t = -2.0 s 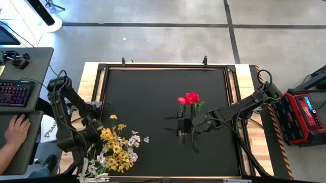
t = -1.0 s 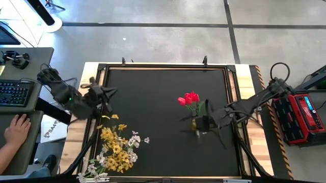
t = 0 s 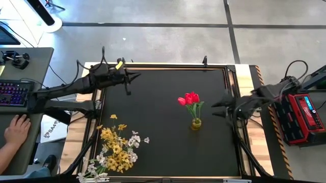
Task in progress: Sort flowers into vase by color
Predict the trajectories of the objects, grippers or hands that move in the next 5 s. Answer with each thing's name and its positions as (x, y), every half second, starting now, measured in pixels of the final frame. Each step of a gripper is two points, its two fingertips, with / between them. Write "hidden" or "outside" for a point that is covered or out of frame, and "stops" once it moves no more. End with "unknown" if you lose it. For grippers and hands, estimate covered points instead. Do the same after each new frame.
yellow glass vase with red tulips: (193, 110) (193, 110) (192, 110) (192, 114) (196, 120) (200, 127) (203, 134) (203, 138) (204, 137) (206, 137) (208, 136)
left gripper: (140, 75)/(141, 73) (143, 79)/(144, 78) (146, 82)/(146, 81) (146, 83)/(146, 82) (146, 84)/(146, 83) (146, 85)/(146, 84) stops
right gripper: (211, 106)/(211, 114) (204, 111)/(205, 121) (198, 116)/(199, 127) (195, 121)/(195, 129) (200, 129)/(200, 137) (205, 137)/(204, 145) (209, 144)/(208, 153) (210, 147)/(207, 154) (210, 145)/(208, 153) (210, 144)/(208, 152) (211, 142)/(208, 150)

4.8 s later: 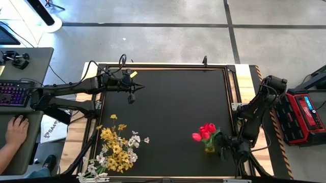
left gripper: (145, 87)/(145, 86) (145, 87)/(145, 86) (145, 87)/(145, 86) (145, 87)/(145, 86) (146, 86)/(146, 85) (145, 85)/(145, 84) (142, 86)/(142, 85) (138, 88)/(138, 87) (134, 91)/(134, 90) (129, 94)/(129, 92) (126, 96)/(126, 94)
right gripper: (210, 143)/(208, 151) (212, 139)/(209, 148) (216, 130)/(214, 139) (218, 122)/(216, 127) (212, 113)/(212, 117) (207, 106)/(208, 109) (204, 105)/(205, 107) (202, 106)/(202, 107) (202, 110)/(202, 111) (202, 114)/(202, 115) (203, 112)/(203, 113)

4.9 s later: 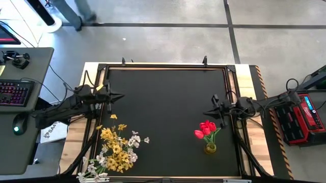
left gripper: (125, 96)/(125, 94) (128, 97)/(128, 95) (127, 102)/(127, 101) (128, 104)/(128, 103) (128, 101)/(128, 100) (128, 100)/(128, 99) (128, 104)/(128, 102) (127, 108)/(127, 107) (127, 112)/(127, 111) stops
right gripper: (203, 112)/(203, 113) (203, 112)/(203, 113) (203, 112)/(203, 113) (202, 113)/(202, 114) (202, 109)/(202, 110) (201, 108)/(201, 109) (202, 108)/(202, 109) (205, 106)/(205, 107) stops

